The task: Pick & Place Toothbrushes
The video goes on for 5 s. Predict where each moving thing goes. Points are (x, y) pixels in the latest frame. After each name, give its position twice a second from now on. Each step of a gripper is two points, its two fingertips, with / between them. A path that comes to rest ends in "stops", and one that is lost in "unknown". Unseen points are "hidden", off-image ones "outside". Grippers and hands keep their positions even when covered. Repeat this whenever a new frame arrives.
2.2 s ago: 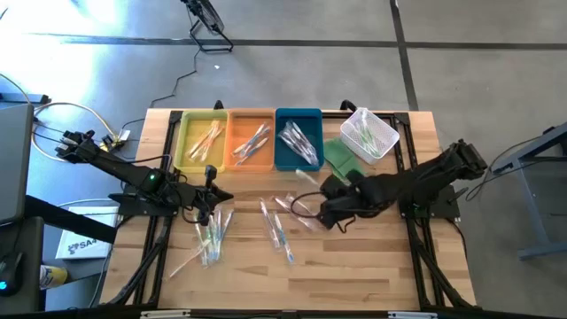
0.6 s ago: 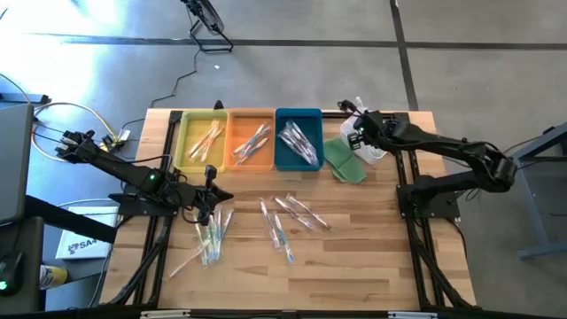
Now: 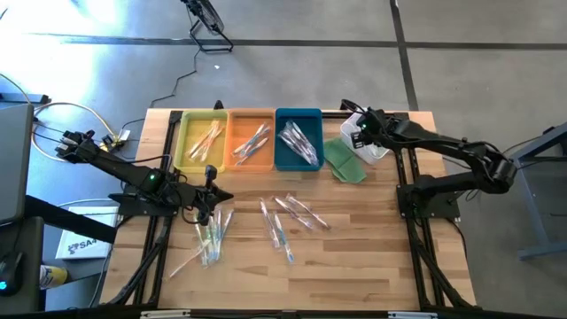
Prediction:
robot's right gripper: (368, 133)/(375, 131) (345, 141)/(350, 139) (319, 163)/(320, 162) (313, 173)/(313, 173) (309, 186)/(309, 186) (308, 202)/(308, 202) (307, 206)/(311, 200) (306, 211)/(309, 206) (306, 212)/(309, 207) (307, 211)/(310, 206) (310, 215)/(313, 210)

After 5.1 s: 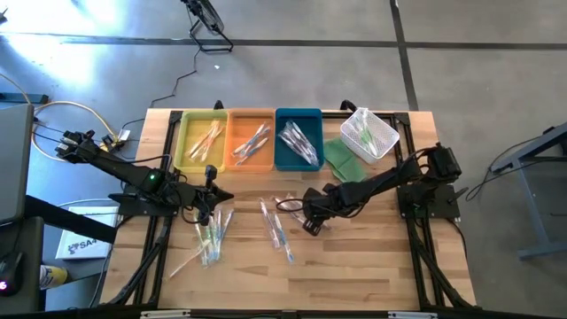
wrapped purple toothbrush: (308, 212) (307, 211) (306, 211) (305, 200) (303, 169) (298, 142) (300, 136) (295, 140) (287, 145) stops
robot's right gripper: (310, 216)/(313, 211) (308, 217)/(311, 213) (310, 215)/(310, 215) (308, 207)/(308, 206) (304, 175)/(304, 174) (298, 140)/(299, 140) (300, 136)/(301, 136) (300, 136)/(301, 136) (298, 137)/(304, 134) (290, 155)/(292, 153) (295, 175)/(295, 175)

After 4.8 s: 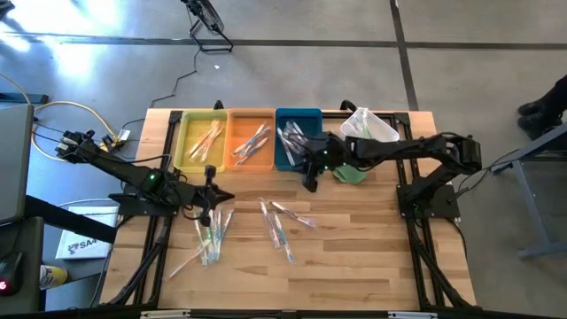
robot's right gripper: (293, 170)/(293, 169) (294, 186)/(294, 186) (291, 189)/(291, 189) (288, 193)/(288, 193) (285, 218)/(285, 218) (286, 229)/(286, 229) (286, 237)/(291, 232) (286, 247)/(292, 240) (287, 252)/(293, 246) (290, 249)/(290, 248) (294, 243)/(294, 243)

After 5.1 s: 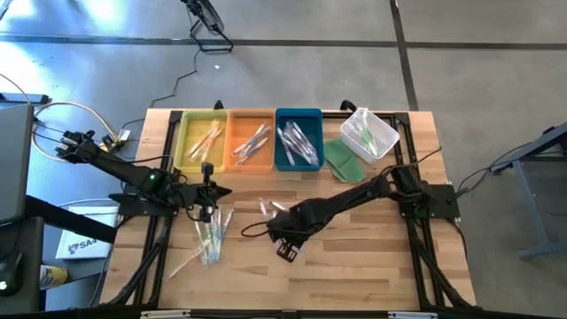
wrapped blue toothbrush: (287, 231) (284, 203) (281, 175) (277, 147) (263, 135) (259, 139) (256, 140) (254, 140) (249, 138) stops
robot's left gripper: (232, 190)/(232, 190) (235, 189)/(235, 190) (241, 157)/(241, 158) (240, 137)/(240, 137) (239, 132)/(242, 141) (247, 127)/(249, 137) (251, 128)/(253, 138) (252, 131)/(253, 135) (253, 135)/(253, 135) (251, 132)/(251, 133) (242, 130)/(242, 130)
robot's right gripper: (294, 240)/(294, 240) (299, 203)/(299, 203) (303, 172)/(303, 171) (291, 154)/(291, 153) (279, 143)/(279, 143) (274, 147)/(274, 147) (273, 149)/(273, 149) (273, 149)/(273, 149) (273, 154)/(273, 154) (296, 153)/(296, 151) (304, 164)/(304, 164)

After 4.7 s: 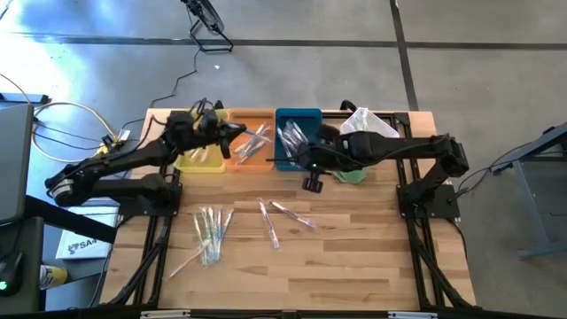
wrapped blue toothbrush: (247, 132) (248, 138) (249, 145) (250, 148) stops
robot's left gripper: (245, 126)/(246, 126) (246, 138)/(247, 139) (250, 139)/(251, 141) (246, 123)/(251, 131) (248, 122)/(252, 130) (248, 133)/(248, 137) (228, 160)/(228, 161) (222, 193)/(222, 193) (224, 222)/(224, 222) (201, 246)/(201, 246) (196, 248)/(196, 248)
robot's right gripper: (305, 159)/(306, 159) (303, 163)/(303, 163) (303, 163)/(303, 163) (303, 163)/(303, 163) (304, 161)/(304, 161) (300, 174)/(300, 174) (292, 180)/(292, 180) stops

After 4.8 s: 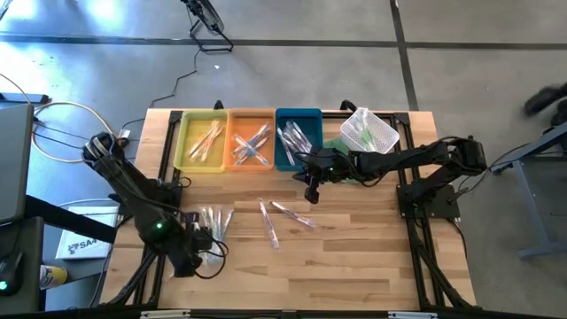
wrapped orange toothbrush: (190, 258) (190, 258) (190, 258) (190, 258) (190, 258) (190, 258) (189, 259) (185, 259) (177, 245) (178, 212) (187, 173)
robot's left gripper: (200, 249)/(200, 249) (190, 246)/(190, 250) (192, 259)/(192, 267) (188, 255)/(189, 264) (192, 252)/(194, 265) (193, 253)/(194, 261) (193, 256)/(194, 258) (192, 264)/(192, 265) (195, 245)/(195, 246) (211, 211)/(211, 212) (208, 175)/(208, 176)

